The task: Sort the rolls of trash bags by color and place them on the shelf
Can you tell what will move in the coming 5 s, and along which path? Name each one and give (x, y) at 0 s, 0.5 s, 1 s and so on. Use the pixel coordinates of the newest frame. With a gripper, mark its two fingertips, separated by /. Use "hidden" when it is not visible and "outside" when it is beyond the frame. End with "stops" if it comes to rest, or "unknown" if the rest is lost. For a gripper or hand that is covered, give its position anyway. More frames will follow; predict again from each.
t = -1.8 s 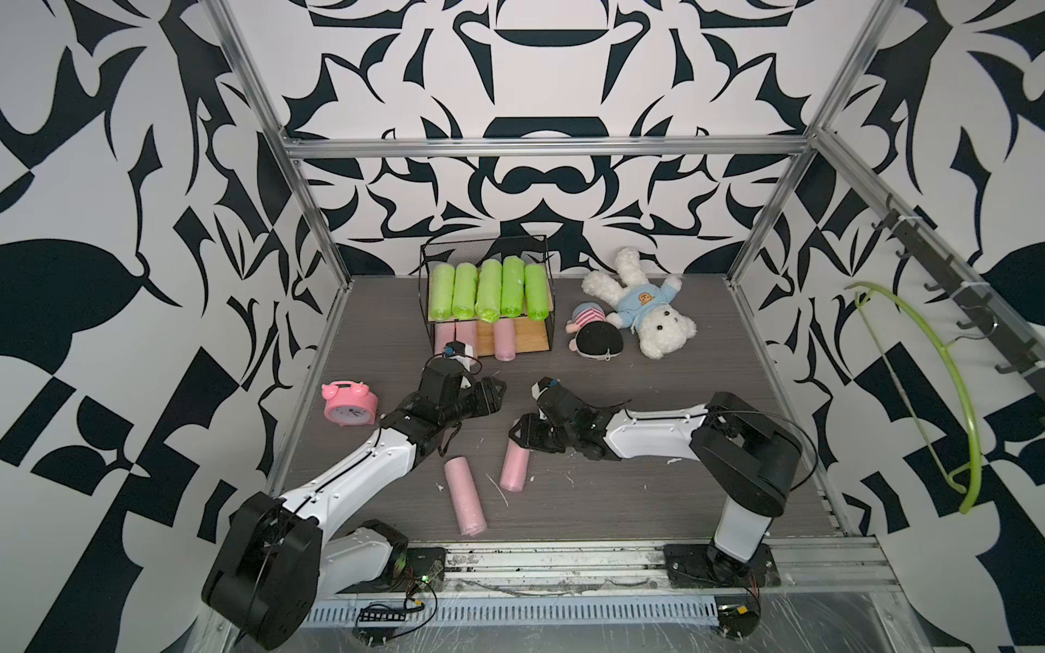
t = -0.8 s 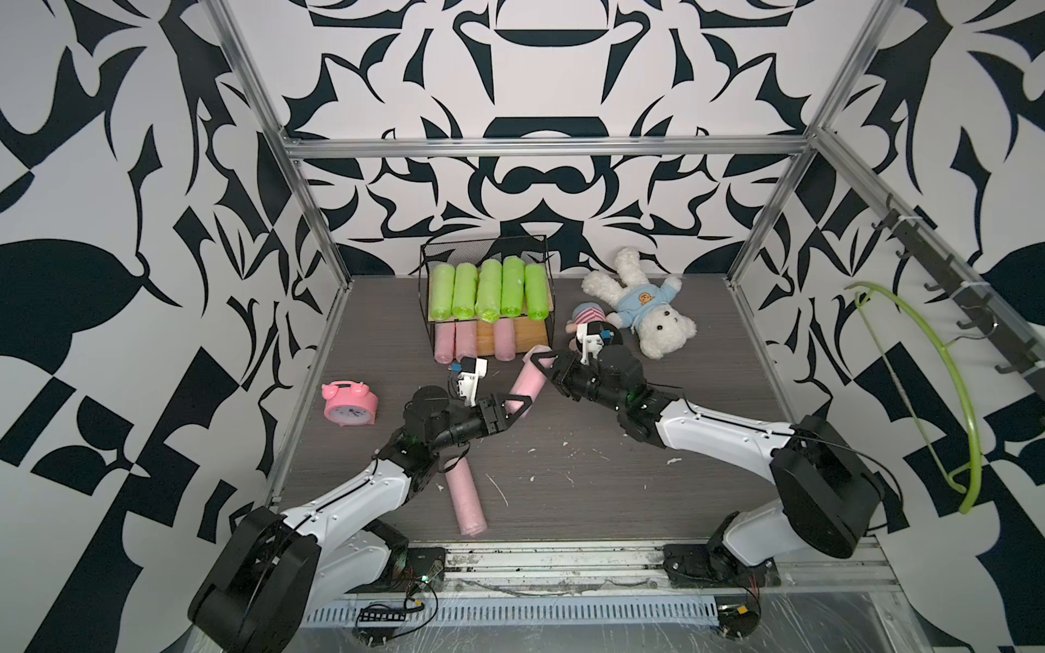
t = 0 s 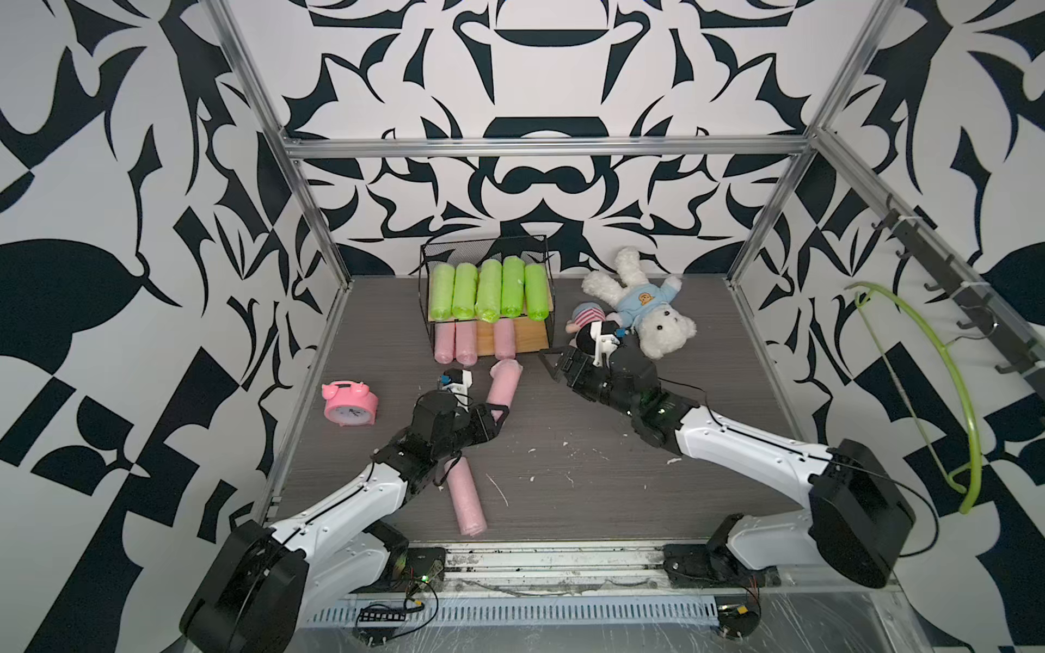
pink trash bag roll: (501, 389) (491, 363) (484, 341) (486, 332) stops
robot's left gripper: (495, 413)/(507, 410) (475, 387)/(490, 384) (480, 369)/(495, 367) (480, 360)/(494, 358) (478, 358)/(498, 355) (477, 367)/(499, 362) (484, 384)/(492, 382) (483, 360)/(491, 358) (481, 361)/(492, 358) (475, 382)/(494, 377) (439, 457)/(470, 446)
robot's right gripper: (541, 354)/(560, 368) (552, 368)/(579, 376) (554, 373)/(582, 380) (554, 375)/(583, 382) (558, 374)/(585, 380) (558, 376)/(586, 382) (556, 380)/(585, 387) (557, 380)/(585, 387) (556, 381)/(585, 387) (543, 407)/(576, 402) (537, 425)/(571, 415)

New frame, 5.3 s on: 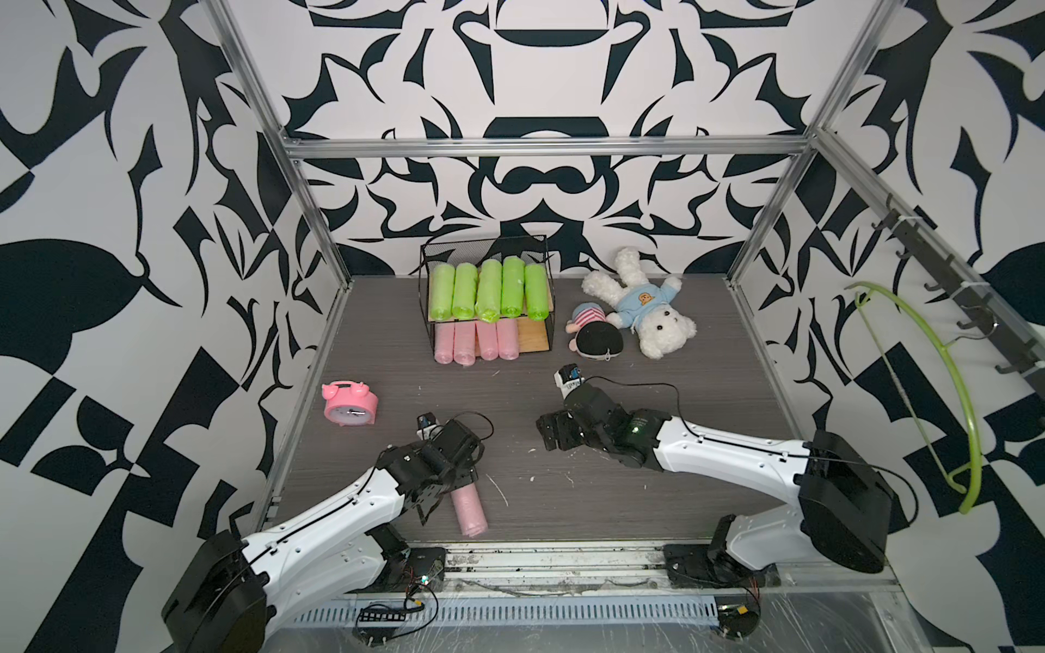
pink trash bag roll: (465, 498) (485, 483) (533, 423) (536, 403) (541, 399) (548, 391) (537, 365) (529, 348) (529, 333) stops
robot's left gripper: (437, 478)/(468, 466) (475, 457)/(490, 451) (525, 395)/(539, 390) (523, 382)/(534, 373) (520, 381)/(529, 372) (496, 380)/(516, 359) (464, 381)/(490, 365) (463, 388)/(491, 375) stops
robot's right gripper: (536, 425)/(570, 414) (544, 423)/(578, 412) (543, 424)/(565, 420) (527, 419)/(545, 417) (533, 413)/(545, 412) (547, 405)/(559, 405) (526, 375)/(541, 376) (521, 362)/(535, 363) (519, 344)/(534, 347) (515, 336)/(534, 341) (516, 336)/(541, 341)

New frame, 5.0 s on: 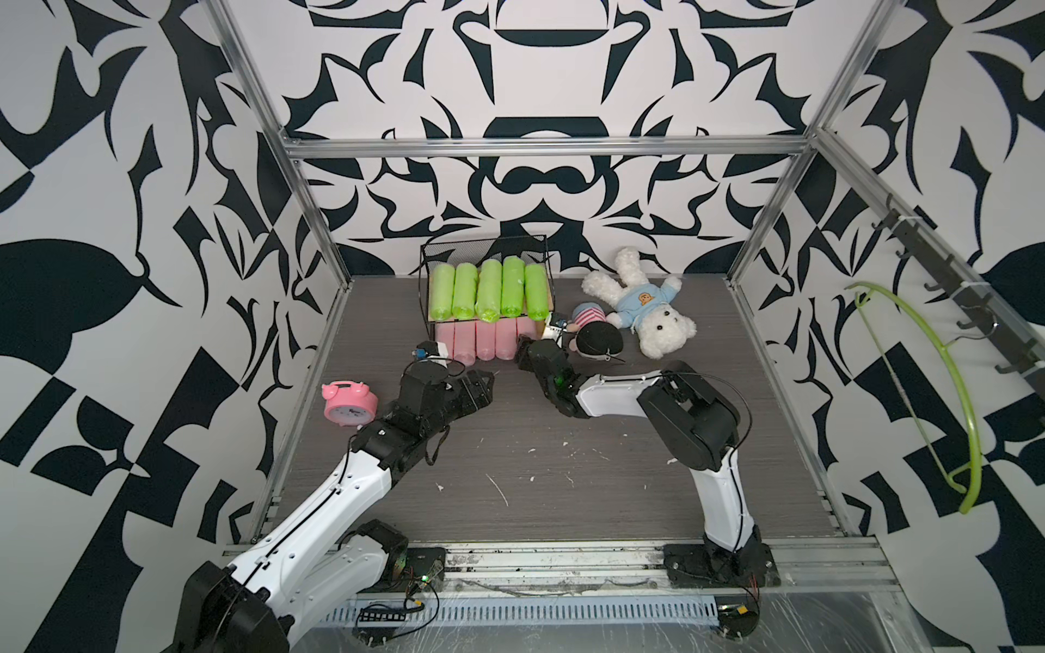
robot's left gripper: (464, 388)/(493, 377) (463, 390)/(493, 379) (463, 390)/(493, 379) (460, 389)/(490, 379) (439, 379)/(477, 372) (409, 371)/(454, 363) (378, 374)/(422, 361) (371, 377)/(413, 368) (389, 376)/(428, 371) (394, 370)/(433, 367) (395, 370)/(434, 368)
robot's right gripper: (516, 336)/(541, 341) (520, 364)/(533, 365) (518, 348)/(529, 349) (524, 351)/(538, 352) (549, 338)/(572, 335) (633, 331)/(683, 327) (671, 356)/(720, 360) (667, 374)/(711, 376) (657, 378)/(699, 378) stops

